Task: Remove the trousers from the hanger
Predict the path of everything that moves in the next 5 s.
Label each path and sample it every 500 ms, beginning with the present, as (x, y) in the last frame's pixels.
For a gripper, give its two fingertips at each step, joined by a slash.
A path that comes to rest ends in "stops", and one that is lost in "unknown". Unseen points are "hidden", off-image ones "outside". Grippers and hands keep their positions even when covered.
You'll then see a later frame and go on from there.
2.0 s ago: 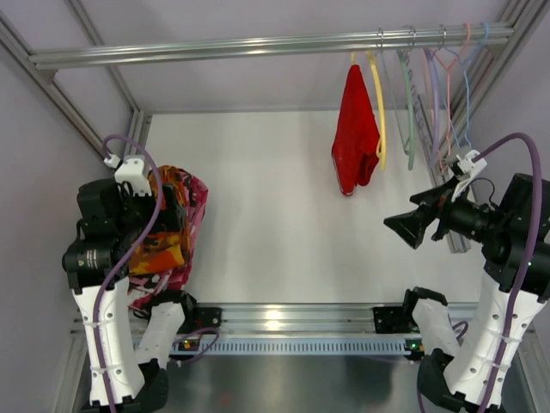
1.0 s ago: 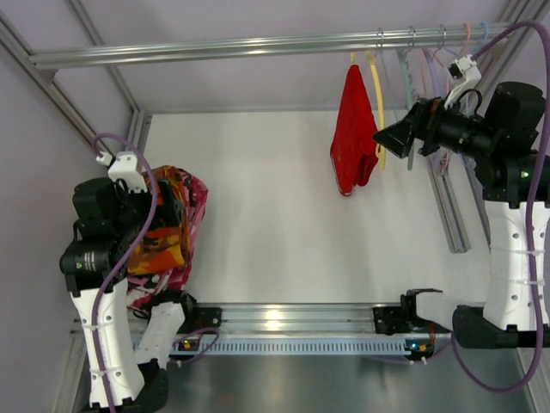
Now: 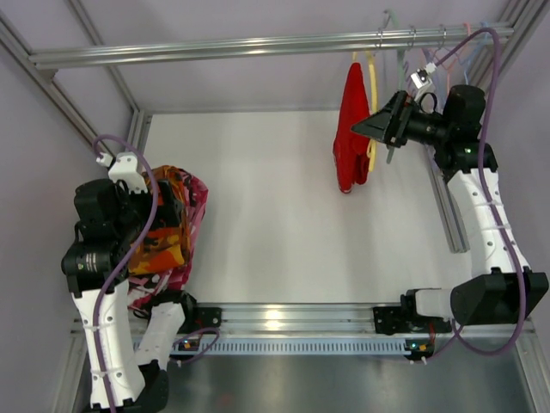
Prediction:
red trousers: (352, 135) (355, 140) (357, 144) (354, 155) (358, 168) (362, 157) (361, 155) (347, 160) (332, 168) (334, 161) (339, 156)
yellow hanger: (368, 103) (368, 105) (370, 106) (372, 105) (374, 101) (375, 89) (373, 94) (362, 114) (345, 129) (346, 128) (350, 125)
green hanger: (396, 91) (394, 96) (395, 98) (402, 103) stops
robot's left gripper: (139, 205)/(177, 206) (140, 205)/(177, 206) (140, 205)/(177, 206) (141, 204)/(178, 205) (143, 204)/(179, 205) (143, 204)/(180, 204) (153, 201)/(188, 206) (179, 185)/(208, 195) (219, 157)/(244, 177) (284, 174)/(307, 203) (311, 190)/(335, 213)
robot's right gripper: (352, 127)/(363, 134) (354, 113)/(357, 126) (355, 111)/(355, 118) (356, 112)/(356, 113) (359, 101)/(359, 102) (362, 82)/(362, 83) (360, 92)/(360, 92) (347, 128)/(347, 128) (330, 142)/(329, 142) (327, 138)/(327, 138) (329, 130)/(329, 130)

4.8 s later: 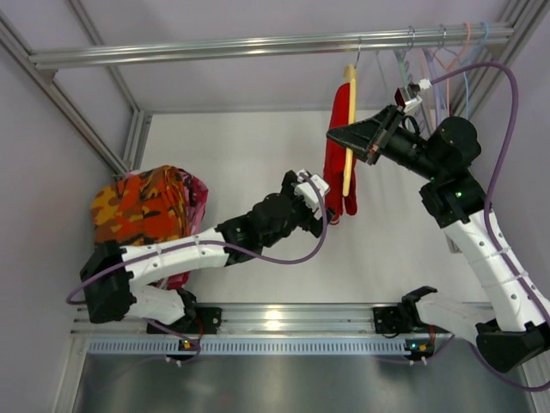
red trousers: (340, 156) (337, 158) (334, 160) (332, 161) (331, 158) (330, 158) (330, 156) (330, 156) (329, 157) (324, 154) (320, 155)
robot's left gripper: (306, 185)/(329, 210) (313, 184)/(340, 205) (307, 177)/(334, 196) (303, 182)/(330, 203) (302, 184)/(327, 206) (301, 174)/(329, 195) (297, 164)/(325, 183) (302, 159)/(330, 179) (302, 150)/(332, 169) (310, 143)/(328, 154) (314, 143)/(316, 144)

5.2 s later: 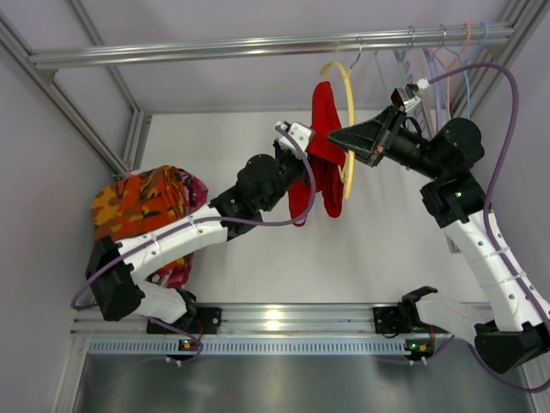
red trousers: (319, 157) (322, 150) (327, 158) (339, 170) (347, 170) (341, 164) (331, 155) (313, 116) (250, 90) (120, 140) (78, 240)
yellow hanger: (344, 126) (347, 135) (356, 126) (354, 126) (355, 125) (356, 124) (354, 133) (349, 155) (349, 177) (352, 182) (352, 183)
robot's left gripper: (310, 142)/(312, 143) (308, 127)/(310, 128) (310, 139)/(312, 140) (324, 154)/(343, 166) (326, 151)/(345, 161) (330, 144)/(333, 146) (318, 126)/(319, 127) (293, 62)/(295, 63) (220, 23)/(222, 23) (58, 90)/(60, 89) (12, 235)/(15, 234)
robot's right gripper: (331, 133)/(331, 134) (334, 148)/(334, 148) (340, 133)/(340, 134) (336, 131)/(336, 131) (336, 128)/(336, 128) (337, 127)/(336, 128) (336, 145)/(336, 146) (332, 167)/(332, 167) (335, 195)/(335, 195) (338, 207)/(338, 207) (339, 211)/(339, 211)

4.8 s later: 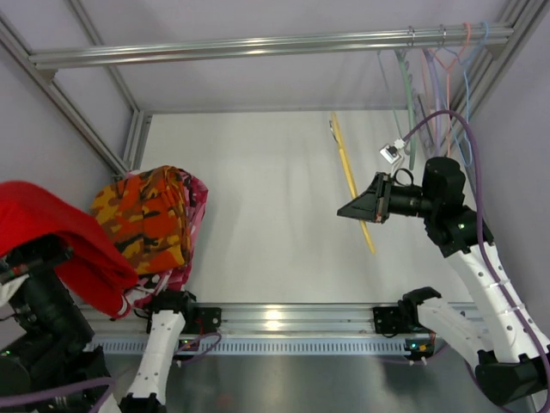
red trousers: (60, 243) (114, 234) (137, 231) (146, 227) stops
yellow hanger: (352, 182) (352, 184) (364, 179) (390, 143) (393, 120) (392, 114) (390, 112) (382, 106) (375, 100) (373, 100) (370, 105)
green hanger: (402, 103) (402, 103) (402, 103) (402, 103) (393, 103) (383, 103) (384, 103) stops
robot's left gripper: (5, 204)/(8, 203) (69, 206)/(72, 205) (134, 170)/(148, 171) (115, 157)/(156, 156) (116, 162)/(157, 161) (117, 166)/(158, 164) (117, 166)/(158, 163) (118, 166)/(159, 163) (120, 167)/(160, 165) (120, 168)/(160, 165) (128, 179)/(166, 177)
robot's right gripper: (339, 210)/(340, 210) (339, 211)/(339, 211) (349, 207)/(350, 207) (369, 162)/(369, 163) (382, 108)/(382, 108) (378, 114)/(377, 115) (380, 118)/(380, 119) (368, 107)/(368, 107) (364, 95)/(364, 96) (361, 97)/(359, 104) (370, 123)/(374, 141)

